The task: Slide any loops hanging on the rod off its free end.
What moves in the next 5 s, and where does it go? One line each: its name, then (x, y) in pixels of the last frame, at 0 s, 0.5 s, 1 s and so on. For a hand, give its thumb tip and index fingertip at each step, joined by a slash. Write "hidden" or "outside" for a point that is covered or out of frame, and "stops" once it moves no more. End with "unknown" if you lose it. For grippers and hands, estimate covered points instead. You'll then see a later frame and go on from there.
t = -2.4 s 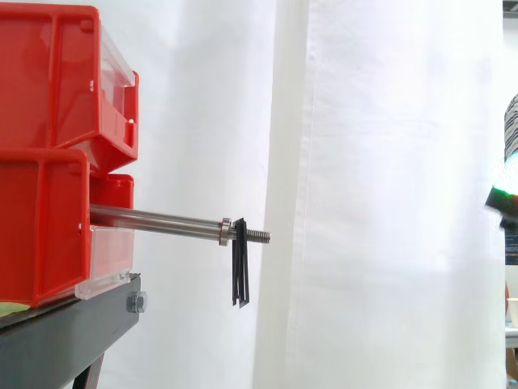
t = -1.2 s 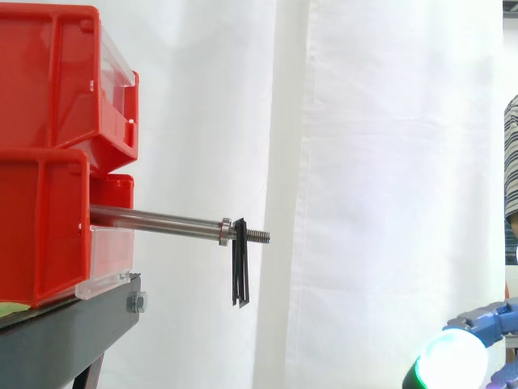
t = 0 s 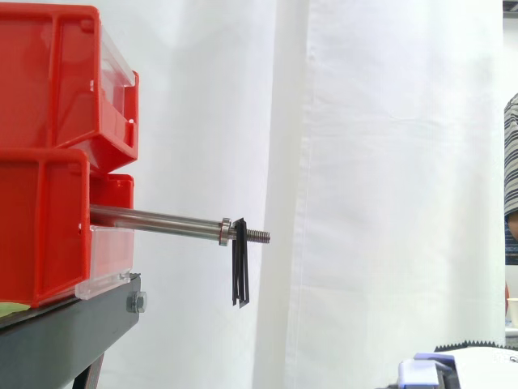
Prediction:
robot hand with glowing fingertips: outside outside (332, 387)/(217, 387) (320, 379)/(225, 387) (314, 370)/(230, 387) (317, 358)/(233, 387) (313, 326)/(242, 360) (296, 288)/(228, 322) (291, 301)/(223, 332) (289, 312)/(221, 342) (291, 303)/(221, 343)

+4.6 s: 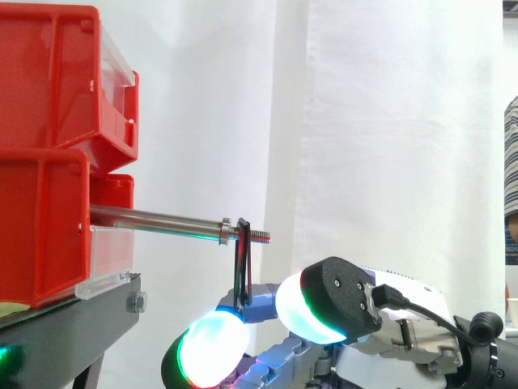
black rubber loop: (239, 264) (238, 264) (238, 261) (239, 264) (239, 266) (241, 266) (243, 266) (244, 263) (245, 257) (245, 251) (247, 253)
black rubber loop: (243, 263) (242, 263) (242, 259) (241, 263) (243, 266) (245, 266) (248, 266) (250, 265) (254, 258) (257, 253) (259, 256)
black rubber loop: (247, 264) (247, 265) (246, 263) (249, 266) (250, 267) (251, 267) (254, 267) (256, 267) (259, 261) (260, 251) (262, 252)
robot hand with glowing fingertips: (289, 310)/(220, 340) (291, 301)/(222, 344) (277, 241)/(204, 285) (274, 274)/(210, 310) (279, 284)/(218, 316) (281, 277)/(224, 306) (277, 283)/(234, 304) (270, 287)/(236, 299) (270, 283)/(238, 290) (272, 276)/(241, 284) (274, 278)/(244, 286)

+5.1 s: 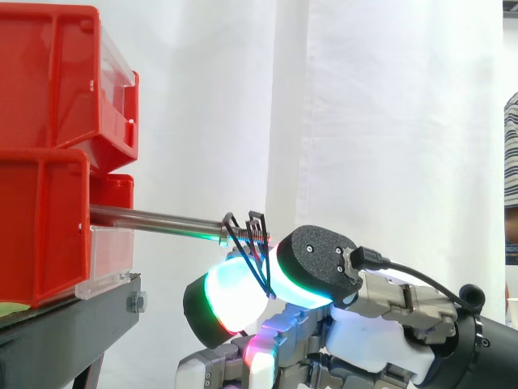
black rubber loop: (248, 255) (266, 282) (276, 290) (324, 290) (342, 292) (339, 292) (333, 291) (328, 291) (336, 293) (344, 294) (348, 295)
black rubber loop: (260, 259) (273, 282) (282, 292) (332, 290) (345, 293) (342, 292) (338, 290) (334, 288) (342, 291) (350, 294) (353, 295)
black rubber loop: (262, 254) (277, 279) (287, 290) (333, 287) (350, 286) (346, 286) (340, 286) (336, 286) (342, 284) (349, 282) (350, 282)
steel rod with threaded end: (180, 226) (183, 236) (184, 240) stops
robot hand with glowing fingertips: (274, 280)/(245, 288) (292, 303)/(263, 311) (304, 308)/(279, 321) (352, 303)/(331, 318) (371, 299)/(353, 318) (370, 297)/(350, 317) (368, 295)/(344, 315) (366, 293)/(338, 312) (371, 297)/(336, 302) (375, 302)/(334, 292) (376, 302)/(331, 287)

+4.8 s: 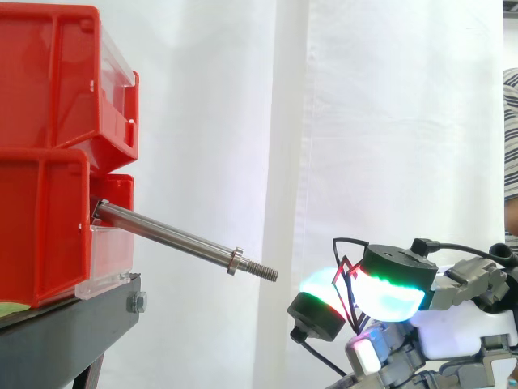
black rubber loop: (349, 295) (347, 294) (347, 297) (366, 331) (366, 331) (367, 331) (368, 330) (370, 328) (373, 334) (401, 360) (423, 368)
black rubber loop: (354, 296) (352, 295) (352, 297) (342, 284) (342, 287) (343, 289) (343, 290) (344, 290) (347, 295) (372, 317) (380, 320)
black rubber loop: (353, 281) (346, 282) (343, 284) (342, 283) (342, 286) (342, 287) (342, 289) (344, 289) (347, 294) (372, 317) (380, 320)
robot hand with glowing fingertips: (378, 304)/(333, 286) (373, 301)/(329, 289) (372, 302)/(327, 293) (350, 268)/(330, 302) (356, 273)/(331, 302) (360, 276)/(331, 302) (364, 271)/(333, 304) (368, 285)/(335, 305) (370, 294)/(337, 309) (397, 317)/(366, 332) (405, 321)/(373, 334)

